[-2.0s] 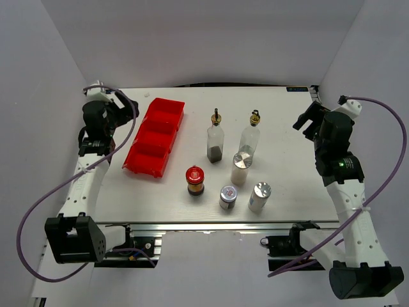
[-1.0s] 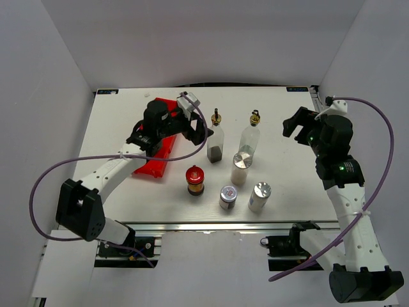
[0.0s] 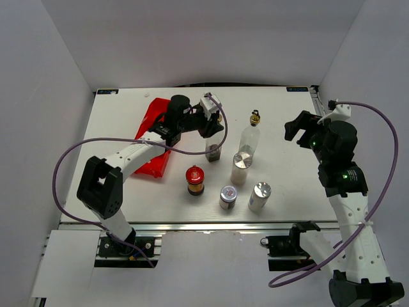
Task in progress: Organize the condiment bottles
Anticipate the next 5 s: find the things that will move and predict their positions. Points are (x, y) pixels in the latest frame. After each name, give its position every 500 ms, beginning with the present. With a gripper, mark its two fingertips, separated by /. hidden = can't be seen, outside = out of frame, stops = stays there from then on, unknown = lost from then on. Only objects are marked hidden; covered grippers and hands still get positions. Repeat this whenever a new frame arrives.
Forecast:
glass bottle with dark contents: (214, 138) (209, 101) (174, 80) (161, 78) (165, 91) (168, 97) (172, 100) stops
robot's left gripper: (220, 121)/(224, 128) (216, 89)/(222, 94) (167, 55)/(175, 54) (149, 58)/(157, 56) (156, 76)/(164, 75) (160, 84)/(167, 83) (161, 83)/(176, 84) (158, 84)/(178, 85) (154, 74)/(175, 76) (201, 82)/(221, 95) (242, 117)/(256, 133)
robot's right gripper: (287, 123)/(308, 128) (289, 123)/(311, 129) (292, 124)/(315, 131) (297, 126)/(319, 134) (298, 126)/(320, 134) (290, 128)/(312, 133) (288, 128)/(310, 131) (288, 128)/(311, 131) (289, 126)/(312, 130) (294, 128)/(316, 135) (294, 128)/(316, 135)

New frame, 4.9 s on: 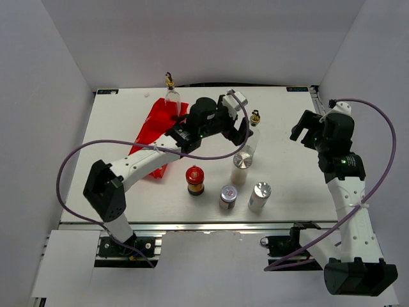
clear glass bottle with gold spout: (249, 138) (249, 138) (250, 132) (244, 104) (193, 105) (137, 122) (141, 98) (147, 87) (156, 94) (161, 97) (165, 98)
robot's left gripper: (239, 117)/(253, 133) (250, 116)/(265, 130) (255, 121)/(262, 127) (249, 74)/(259, 79) (182, 76)/(194, 78) (114, 85)/(124, 82) (125, 75)/(134, 72) (134, 58)/(142, 56) (148, 68)/(156, 67) (155, 71)/(163, 71) (158, 73)/(171, 74)
robot's right gripper: (294, 128)/(315, 135) (295, 126)/(317, 133) (295, 128)/(317, 134) (293, 128)/(315, 134) (293, 127)/(315, 134) (295, 129)/(316, 136) (301, 127)/(323, 137) stops

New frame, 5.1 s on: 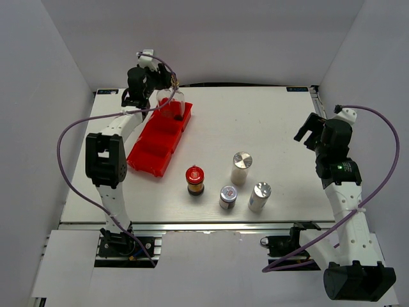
silver-lidded white shaker: (241, 168) (241, 168) (241, 168) (241, 168) (241, 168) (240, 168) (240, 168) (241, 168) (221, 149) (178, 126) (168, 122)
robot's left gripper: (159, 73)/(171, 74) (146, 61)/(162, 61) (124, 54)/(146, 48) (98, 121)/(115, 105) (99, 140)/(116, 124) (98, 138)/(114, 121) (97, 138)/(113, 121) (97, 138)/(114, 122) (98, 142)/(114, 126) stops
robot's right gripper: (301, 129)/(323, 138) (300, 129)/(321, 138) (284, 129)/(305, 133) (238, 147)/(257, 141) (231, 156)/(249, 148) (230, 153)/(249, 144) (231, 157)/(249, 149) (233, 164)/(250, 157) (219, 150)/(234, 141) (166, 124)/(180, 113) (160, 120)/(174, 111)

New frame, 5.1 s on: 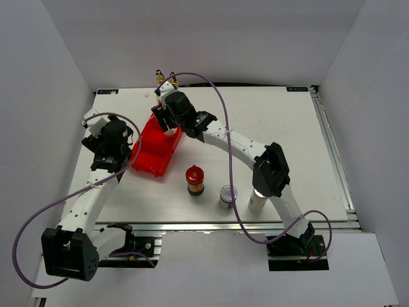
silver-lidded shaker with blue label: (259, 197) (259, 197) (259, 197) (259, 197) (259, 197) (259, 197) (259, 197) (260, 194) (261, 165) hidden (131, 111)
robot's left gripper: (99, 143)/(116, 127) (100, 143)/(118, 127) (102, 142)/(119, 127) (99, 122)/(118, 107) (186, 122)/(206, 128) (244, 162)/(255, 179) (255, 179)/(265, 197) (261, 182)/(269, 195) (263, 155)/(273, 169) (151, 96)/(170, 95) (118, 104)/(133, 99)
robot's right gripper: (160, 121)/(174, 111) (161, 126)/(174, 117) (157, 121)/(173, 111) (172, 105)/(192, 95) (271, 118)/(293, 123) (296, 129)/(318, 138) (295, 130)/(317, 139) (296, 130)/(318, 139) (298, 130)/(320, 138) (296, 130)/(318, 138) (294, 131)/(316, 138)

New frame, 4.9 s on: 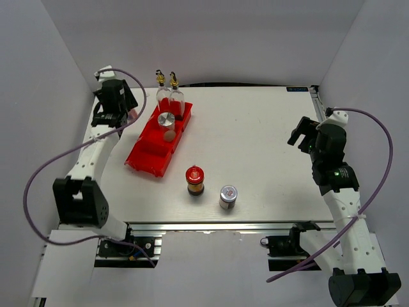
silver-lidded shaker with blue label: (128, 109) (146, 117) (151, 119) (154, 122) stops
red-lidded sauce jar: (195, 180) (195, 180) (195, 180) (195, 180) (195, 180) (195, 180) (195, 180) (194, 180) (189, 171) hidden (150, 142)
robot's left gripper: (115, 104)/(130, 98) (135, 108)/(148, 103) (142, 111)/(155, 107) (145, 113)/(163, 109) (133, 98)/(153, 93) (177, 116)/(199, 118) (187, 160)/(208, 165) (186, 176)/(204, 183) (177, 157)/(195, 161) (133, 130)/(151, 124) (140, 144)/(157, 138)
robot's right gripper: (294, 131)/(316, 138) (294, 132)/(316, 139) (293, 132)/(315, 139) (293, 133)/(315, 139) (292, 132)/(314, 139) (287, 133)/(308, 138) (286, 132)/(307, 138) (285, 133)/(306, 139) stops

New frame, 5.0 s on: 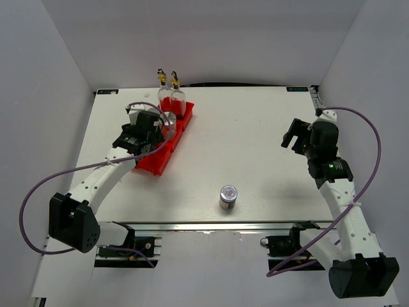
red-lidded sauce jar: (150, 141) (154, 150) (155, 153) stops
small jar with grey lid: (228, 197) (228, 197) (228, 197) (228, 197) (228, 197) (228, 196) (222, 189) hidden (114, 129) (135, 145) (140, 151)
robot's left gripper: (138, 141)/(155, 135) (146, 151)/(162, 145) (140, 144)/(160, 135) (205, 138)/(227, 144) (224, 184)/(239, 197) (227, 188)/(240, 199) (217, 175)/(232, 185) (162, 118)/(181, 116) (100, 129)/(114, 118) (126, 141)/(139, 133) (127, 147)/(143, 138)

